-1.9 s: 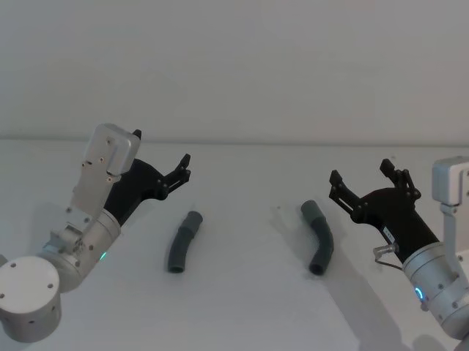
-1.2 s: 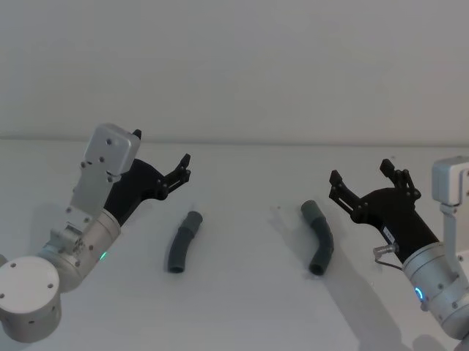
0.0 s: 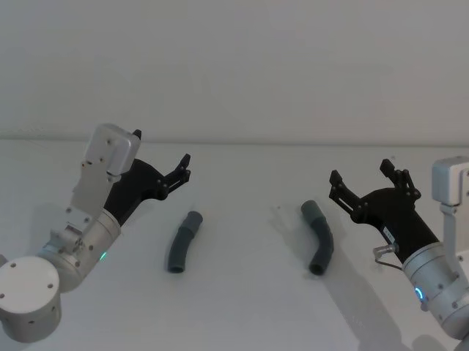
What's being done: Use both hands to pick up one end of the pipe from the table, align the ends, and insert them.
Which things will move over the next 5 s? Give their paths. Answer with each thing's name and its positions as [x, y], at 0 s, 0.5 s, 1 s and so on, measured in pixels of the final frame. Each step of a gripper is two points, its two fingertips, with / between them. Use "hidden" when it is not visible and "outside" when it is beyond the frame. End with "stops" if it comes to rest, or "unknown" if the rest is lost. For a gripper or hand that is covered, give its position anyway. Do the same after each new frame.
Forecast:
robot's left gripper: [141, 133]/[187, 159] [143, 135]/[189, 161] [163, 161]/[207, 186] [165, 194]/[209, 217] [161, 206]/[205, 227] [163, 218]/[206, 237] [164, 218]/[206, 236] [167, 219]/[209, 235] [169, 219]/[209, 234] [178, 222]/[200, 230] [181, 223]/[196, 228]

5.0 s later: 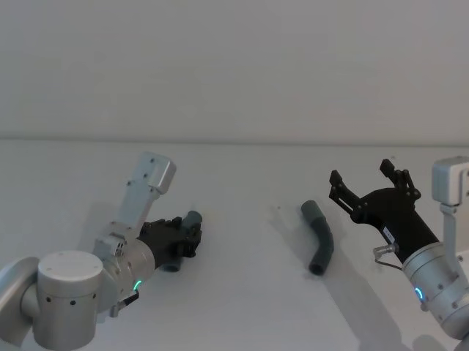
robot's right gripper: [335, 172]/[384, 160] [335, 172]/[384, 160] [335, 172]/[384, 160] [329, 181]/[378, 166] [322, 205]/[371, 191] [312, 221]/[361, 207] [302, 230]/[348, 216] [302, 229]/[347, 217] [305, 229]/[350, 219] [307, 232]/[345, 224] [317, 232]/[334, 228]

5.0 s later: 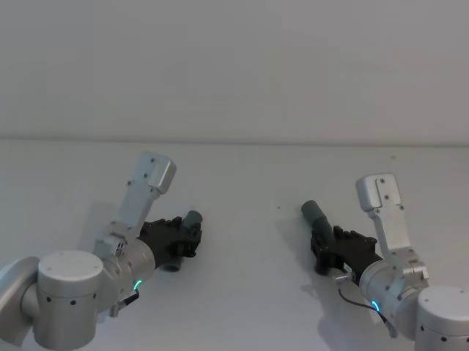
gray hose with white connector: [183, 237] [183, 237] [190, 222] [199, 198] [198, 192] [198, 191] [199, 198] [201, 206] [208, 215] [212, 228] [212, 232]
gray hose with open socket: [323, 236] [325, 237] [325, 221] [328, 199] [332, 197] [335, 200] [336, 212] [336, 223] [337, 231] [338, 236] [338, 242]
robot's left gripper: [181, 223]/[196, 228] [181, 223]/[196, 228] [185, 217]/[200, 223] [199, 184]/[214, 192] [203, 170]/[217, 180] [204, 179]/[216, 191] [206, 188]/[215, 201] [211, 193]/[219, 207] [221, 204]/[228, 219] [224, 218]/[229, 233] [221, 222]/[225, 237]
robot's right gripper: [317, 232]/[334, 228] [322, 231]/[329, 230] [321, 223]/[329, 222] [325, 193]/[332, 192] [330, 188]/[336, 185] [335, 196]/[340, 192] [334, 209]/[339, 204] [333, 225]/[337, 219] [333, 232]/[336, 225] [335, 238]/[338, 230] [336, 247]/[339, 239]

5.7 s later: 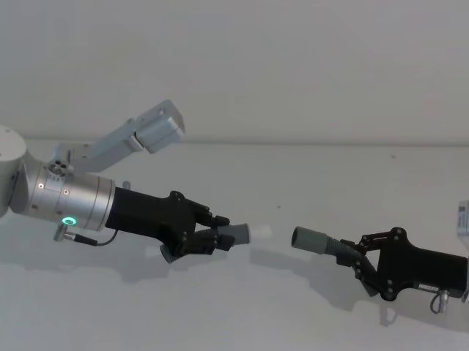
gray hose with white connector: [213, 238] [216, 242] [218, 243] [221, 245] [223, 247] [224, 247] [225, 247] [227, 250] [228, 253] stops
gray hose with open socket: [339, 252] [340, 254] [341, 254] [340, 257] [340, 258] [342, 260] [344, 261] [344, 262] [343, 264] stops
robot's left gripper: [227, 228]/[231, 243] [231, 232]/[234, 247] [232, 233]/[235, 248] [234, 234]/[237, 249] [238, 238]/[241, 254] [238, 240]/[240, 255] [239, 238]/[242, 253] [243, 241]/[245, 256] [243, 245]/[245, 260] stops
robot's right gripper: [338, 254]/[340, 246] [338, 256]/[340, 247] [339, 256]/[340, 248] [338, 258]/[340, 250] [338, 260]/[339, 252] [340, 260]/[341, 252] [342, 263]/[343, 254] [341, 264]/[342, 256] [341, 266]/[342, 257] stops

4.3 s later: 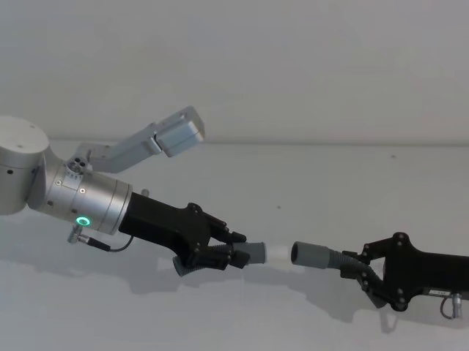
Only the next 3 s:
robot's right gripper: [341, 266]/[341, 258] [340, 267]/[340, 259] [338, 267]/[339, 258] [336, 266]/[337, 257] [334, 266]/[334, 257] stops

